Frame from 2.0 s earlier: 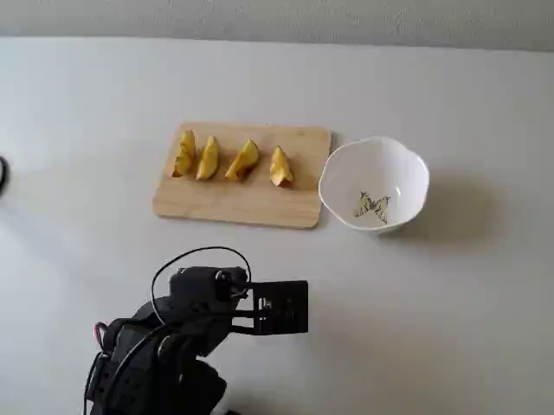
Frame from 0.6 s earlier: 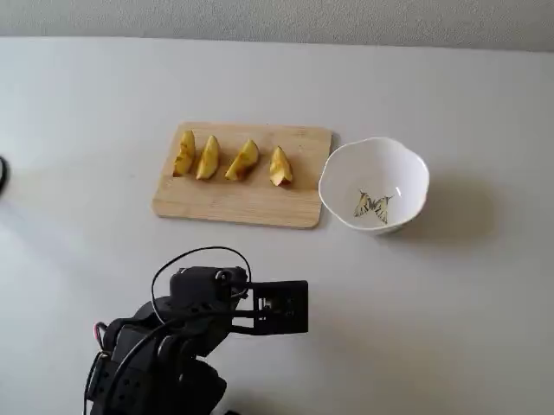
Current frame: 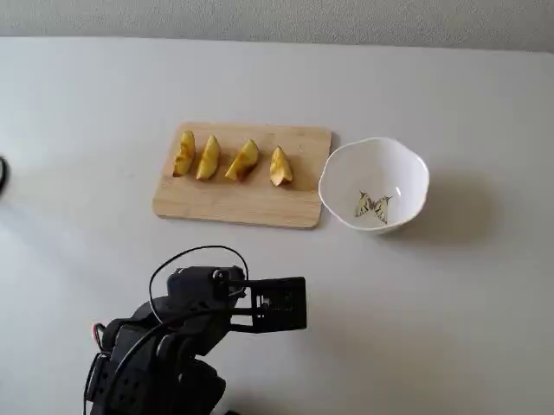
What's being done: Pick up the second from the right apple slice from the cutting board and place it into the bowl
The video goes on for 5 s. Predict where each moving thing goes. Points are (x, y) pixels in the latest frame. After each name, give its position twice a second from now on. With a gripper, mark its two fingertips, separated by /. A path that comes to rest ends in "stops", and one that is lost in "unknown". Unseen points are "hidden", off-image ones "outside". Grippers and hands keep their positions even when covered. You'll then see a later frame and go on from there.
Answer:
apple slice with brown spot: (243, 161) (243, 161) (243, 161) (245, 161) (251, 160) (260, 159) (260, 156) (264, 156) (261, 131) (284, 99) (364, 145)
black robot gripper: (226, 291)/(218, 283) (223, 291)/(213, 283) (230, 240)/(212, 227) (251, 187)/(231, 163) (253, 182)/(236, 160) (256, 176)/(243, 156) (259, 172)/(247, 154) (266, 168)/(254, 150) (260, 145)/(249, 128) (281, 116)/(271, 97) (368, 146)/(358, 127)

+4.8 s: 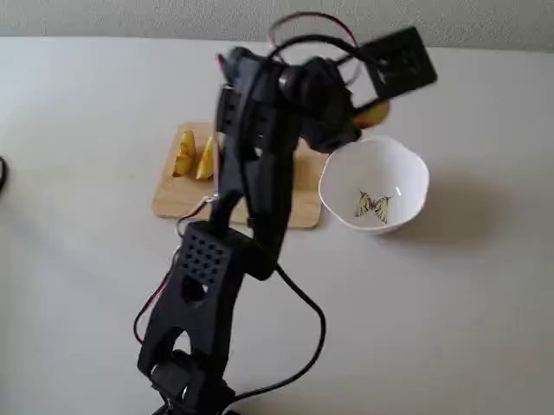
apple slice with brown spot: (365, 117) (362, 188) stops
black robot gripper: (358, 132)/(351, 112) (382, 168)/(369, 148) (315, 99)/(305, 80) (279, 162)/(270, 147) (243, 225)/(235, 214) (234, 265)/(227, 256) (242, 288)/(237, 280) (248, 303)/(242, 294) stops

